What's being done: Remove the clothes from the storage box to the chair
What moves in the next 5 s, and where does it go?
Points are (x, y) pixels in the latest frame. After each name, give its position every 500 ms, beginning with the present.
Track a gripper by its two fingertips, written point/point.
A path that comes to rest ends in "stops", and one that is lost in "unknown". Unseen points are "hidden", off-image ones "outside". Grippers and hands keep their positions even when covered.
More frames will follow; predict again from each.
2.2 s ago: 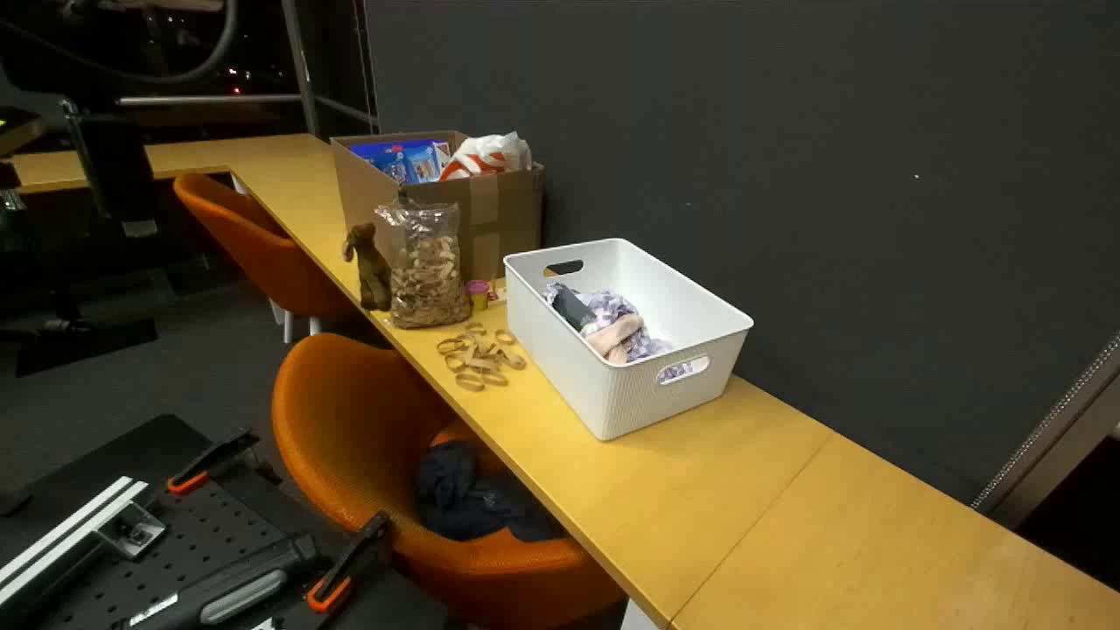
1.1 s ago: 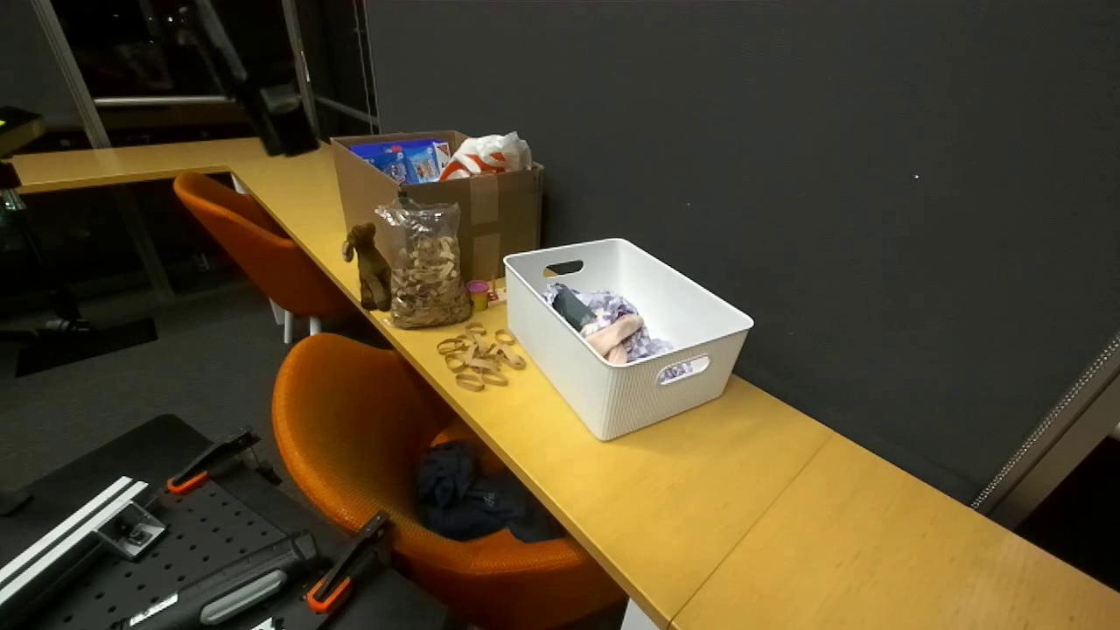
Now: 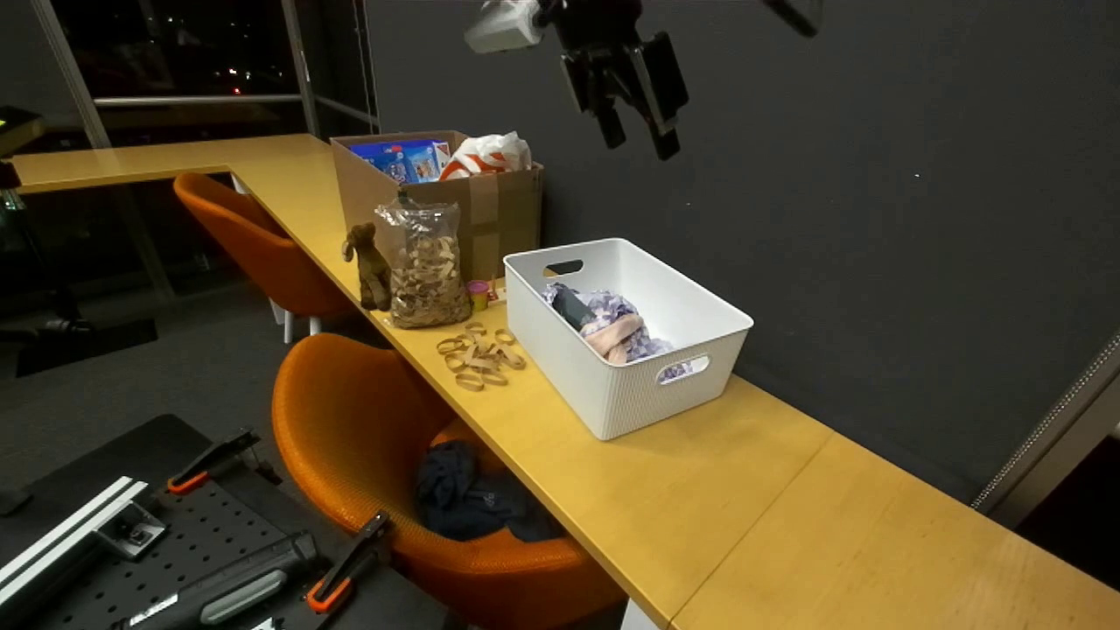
pale pink garment: (600, 333) (600, 333) (600, 333) (600, 333) (601, 336) (602, 339) (605, 338) (606, 329) (599, 288) (545, 205) (465, 172)
gripper: (671, 158)/(622, 149) (642, 217)/(599, 199) (628, 267)/(585, 246) (624, 291)/(582, 269) (628, 316)/(587, 293) (629, 352)/(590, 328) (624, 346)/(602, 333) (617, 329)/(614, 327) (607, 253)/(604, 251) (573, 107)/(570, 106) (431, 23)/(430, 23)

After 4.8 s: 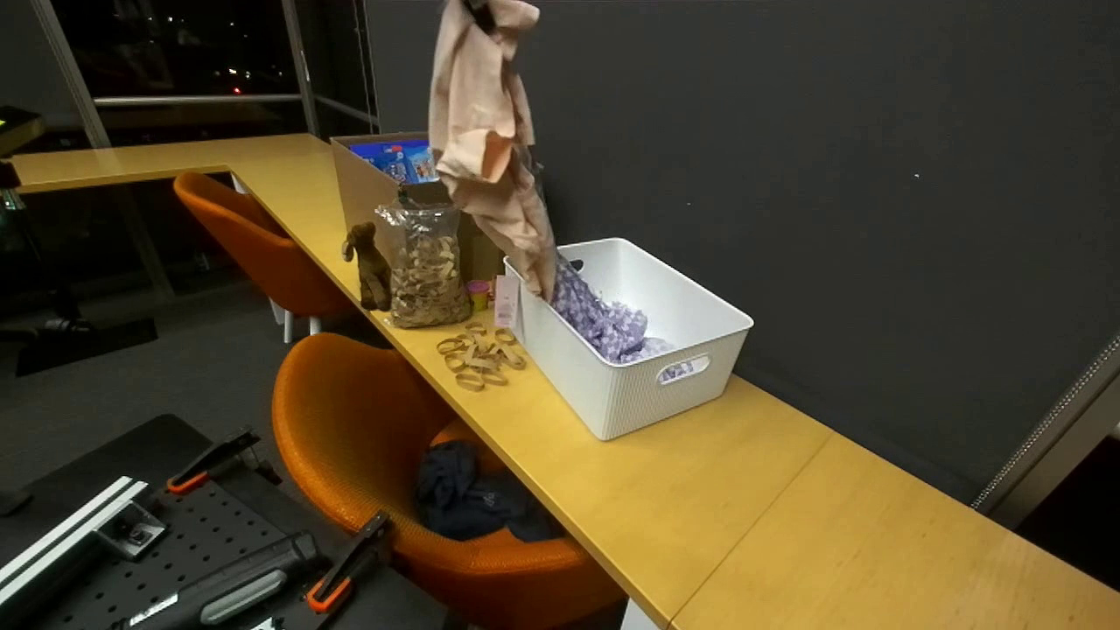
pale pink garment: (488, 147) (430, 209) (373, 271) (318, 332) (305, 378) stops
gripper: (490, 29)/(488, 29) (404, 93)/(403, 93) (401, 247)/(399, 247) (295, 250)/(292, 250) (240, 265)/(216, 260) (376, 235)/(333, 231) (561, 199)/(518, 190) (662, 243)/(618, 230) (657, 315)/(619, 297) (649, 348)/(612, 327) (642, 376)/(617, 359)

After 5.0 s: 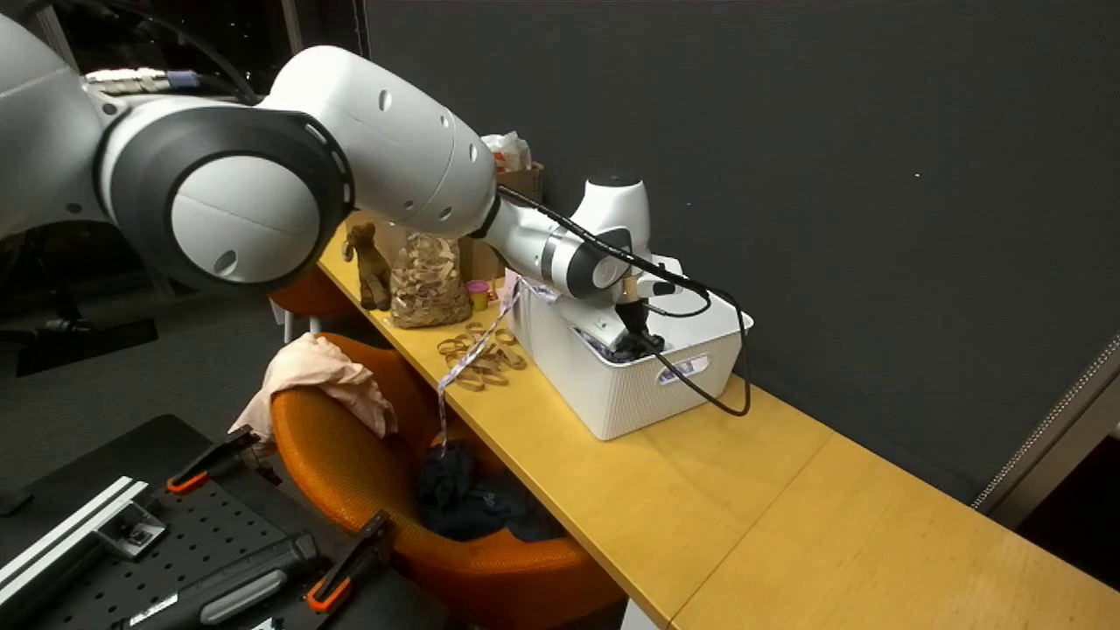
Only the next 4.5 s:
purple floral garment: (605, 343) (605, 341) (618, 332) (578, 298) (531, 260) (477, 250) (380, 299) (300, 345) (339, 389) (339, 389)
gripper: (642, 376)/(617, 359) (640, 361)/(635, 357) (648, 319)/(646, 318) (650, 228)/(648, 227) (551, 166)/(550, 165) (402, 201)/(401, 200) (249, 237)/(246, 238) (190, 251)/(181, 252) (289, 212)/(263, 217) (446, 155)/(413, 157)

